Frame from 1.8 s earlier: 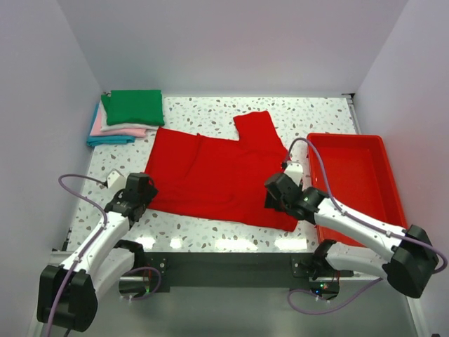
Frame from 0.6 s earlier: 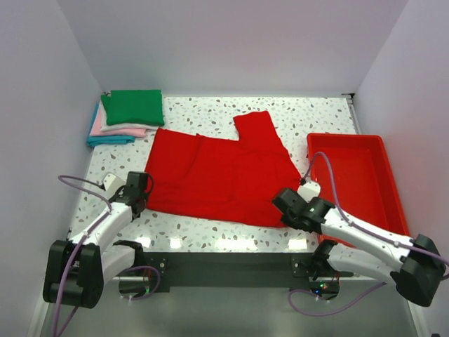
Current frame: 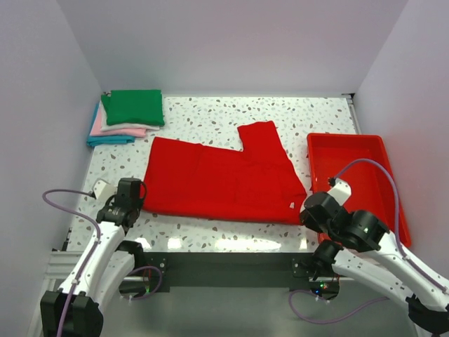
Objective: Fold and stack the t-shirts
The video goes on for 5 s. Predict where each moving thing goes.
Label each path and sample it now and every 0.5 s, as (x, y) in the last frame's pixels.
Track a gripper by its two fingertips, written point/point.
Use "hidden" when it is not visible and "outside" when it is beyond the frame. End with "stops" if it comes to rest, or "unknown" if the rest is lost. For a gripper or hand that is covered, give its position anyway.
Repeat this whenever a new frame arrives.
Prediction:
red t-shirt: (225, 178) (223, 183) (222, 187) (222, 187) (222, 187) (222, 187) (222, 187) (221, 186) (221, 182) (220, 177) (220, 183)
robot's left gripper: (132, 205)/(135, 202) (129, 168)/(141, 157) (146, 145)/(158, 143) (153, 138)/(163, 137) (155, 139)/(162, 137) (154, 139)/(158, 138) (154, 139)/(155, 138) (154, 138)/(154, 138) (153, 133)/(153, 133) (148, 126)/(148, 126) (143, 132)/(143, 132)
robot's right gripper: (301, 215)/(306, 217) (275, 188)/(298, 191) (267, 154)/(285, 157) (265, 153)/(282, 155) (269, 149)/(286, 151) (269, 150)/(286, 151) (274, 150)/(287, 152) (280, 151)/(280, 151) (283, 140)/(283, 140) (285, 139)/(285, 139) (292, 149)/(292, 149)

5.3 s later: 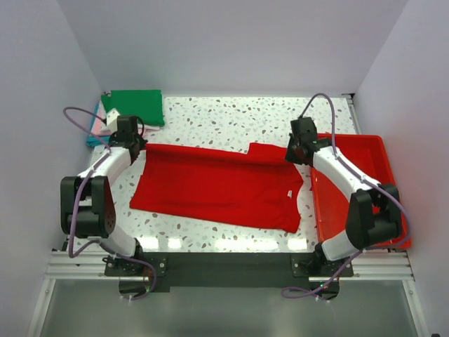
robot's left gripper: (137, 144)/(137, 144) (135, 178)/(141, 171) (142, 167)/(148, 160) (167, 162)/(174, 157) (169, 163)/(176, 158) (169, 163)/(176, 158) (169, 168)/(175, 163) (173, 165)/(180, 160) (218, 160)/(226, 160) (248, 174)/(255, 176) (259, 181)/(265, 183)
robot's right gripper: (291, 159)/(291, 159) (287, 179)/(294, 181) (280, 158)/(291, 161) (266, 152)/(277, 154) (265, 152)/(268, 153) (269, 148)/(269, 148) (264, 163)/(264, 163) (262, 194)/(271, 194) (268, 181)/(282, 182) (277, 186)/(280, 187) (286, 192)/(288, 193)

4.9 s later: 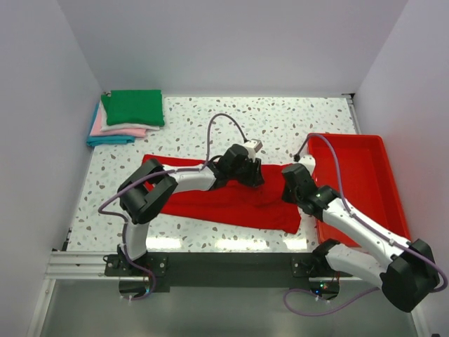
robot's left gripper: (258, 179)/(264, 181) (260, 195)/(264, 197) (258, 209)/(261, 212) (251, 212)/(255, 216) (246, 209)/(250, 212) (251, 202)/(256, 204) (260, 204)/(264, 206) (271, 211)/(275, 214) (271, 222)/(275, 226) (212, 180)/(219, 180) (191, 195)/(197, 194)
robot's right gripper: (285, 192)/(287, 193) (287, 193)/(289, 194) (277, 181)/(280, 181) (265, 177)/(268, 177) (268, 191)/(271, 191) (275, 193)/(278, 193) (280, 198)/(283, 198) (288, 193)/(292, 193) (287, 189)/(291, 190) (274, 201)/(278, 202) (267, 180)/(272, 182)

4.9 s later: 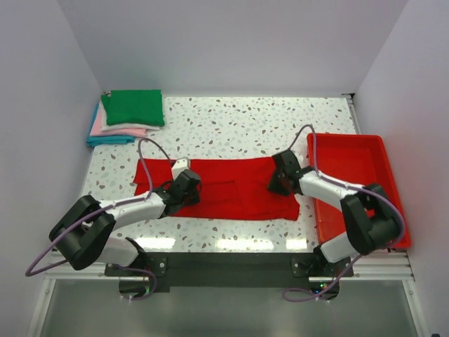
red t-shirt: (217, 189) (218, 185) (218, 185) (217, 183) (231, 171) stops
robot's left gripper: (191, 195)/(197, 194) (213, 201)/(222, 198) (199, 179)/(208, 178) (190, 202)/(194, 202) (215, 194)/(223, 194) (210, 187)/(219, 187) (207, 195)/(214, 195) (207, 195)/(215, 195) (206, 197)/(213, 198) stops
robot's right gripper: (270, 189)/(275, 191) (252, 138)/(259, 140) (259, 138)/(271, 141) (261, 153)/(262, 154) (252, 125)/(264, 127) (254, 142)/(262, 143) (239, 165)/(244, 165) (240, 163)/(244, 162) (241, 167)/(246, 167) (242, 169)/(242, 169) (242, 172)/(243, 172)

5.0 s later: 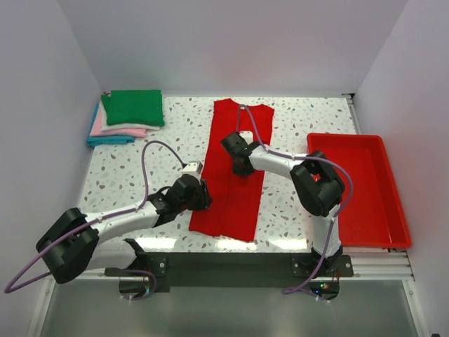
robot's left gripper: (204, 199)/(211, 199) (203, 200)/(211, 201) (203, 201)/(211, 201) (203, 201)/(210, 201) (202, 200)/(210, 200) (184, 212)/(194, 211) (185, 218)/(195, 217) (186, 221)/(194, 220) (191, 226)/(198, 226) (194, 234)/(203, 234) (200, 237)/(202, 237)
robot's right gripper: (241, 172)/(243, 172) (237, 175)/(240, 175) (239, 175)/(239, 175) (237, 173)/(237, 173) (231, 179)/(244, 177) (253, 221)/(264, 221) (245, 241)/(257, 240) (251, 240)/(252, 240) (263, 241)/(263, 241) stops

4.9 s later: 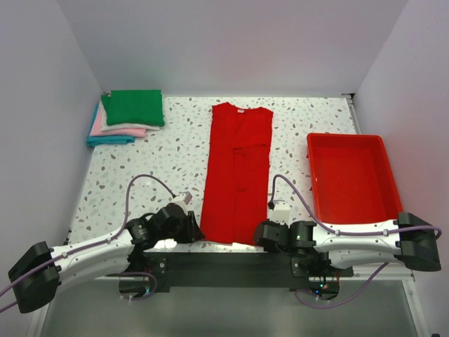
red t-shirt: (237, 175) (237, 175) (238, 175) (239, 160) (239, 152) stops
robot's left gripper: (199, 236)/(204, 236) (201, 233)/(201, 233) (202, 229)/(202, 229) (212, 183)/(212, 183) (215, 152)/(215, 152) (209, 147)/(218, 144) (223, 153)/(224, 152) (221, 165)/(221, 165) (215, 171)/(215, 171) (207, 173)/(213, 171) (197, 189)/(209, 186)
robot's right gripper: (265, 242)/(265, 242) (266, 239)/(266, 239) (264, 237)/(264, 237) (263, 185)/(263, 185) (267, 159)/(267, 159) (262, 150)/(274, 153) (250, 155)/(255, 156) (250, 154)/(253, 155) (260, 154)/(263, 155) (268, 161)/(275, 163) (265, 188)/(275, 191)

